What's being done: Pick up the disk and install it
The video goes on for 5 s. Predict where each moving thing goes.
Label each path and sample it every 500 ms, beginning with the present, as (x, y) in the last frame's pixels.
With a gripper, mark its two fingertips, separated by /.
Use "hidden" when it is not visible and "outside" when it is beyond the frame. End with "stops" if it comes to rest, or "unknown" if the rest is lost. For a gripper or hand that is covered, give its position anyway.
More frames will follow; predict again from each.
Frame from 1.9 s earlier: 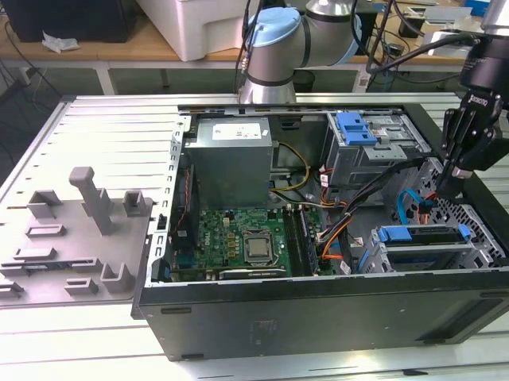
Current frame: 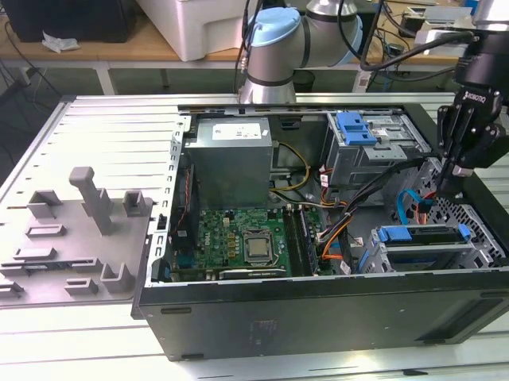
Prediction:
black SATA power connector: (447, 192) (444, 194) (441, 197) (441, 199) (442, 203) (443, 207) (443, 210) (444, 213) (445, 216) stops
gripper: (448, 186)/(450, 188) (445, 186)/(448, 188) (439, 184)/(442, 186) (440, 192)/(442, 195) (441, 195)/(443, 199) (442, 199)/(444, 203) (442, 201)/(445, 205) (444, 205)/(446, 209) stops

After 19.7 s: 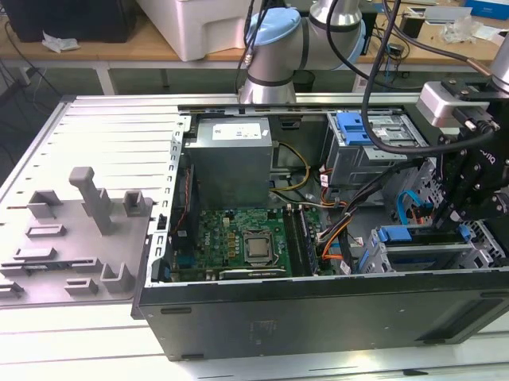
black SATA power connector: (444, 229) (443, 229) (443, 229) (443, 230) (443, 230) (443, 230) (443, 230) (442, 227) (441, 218) (441, 214) (441, 210)

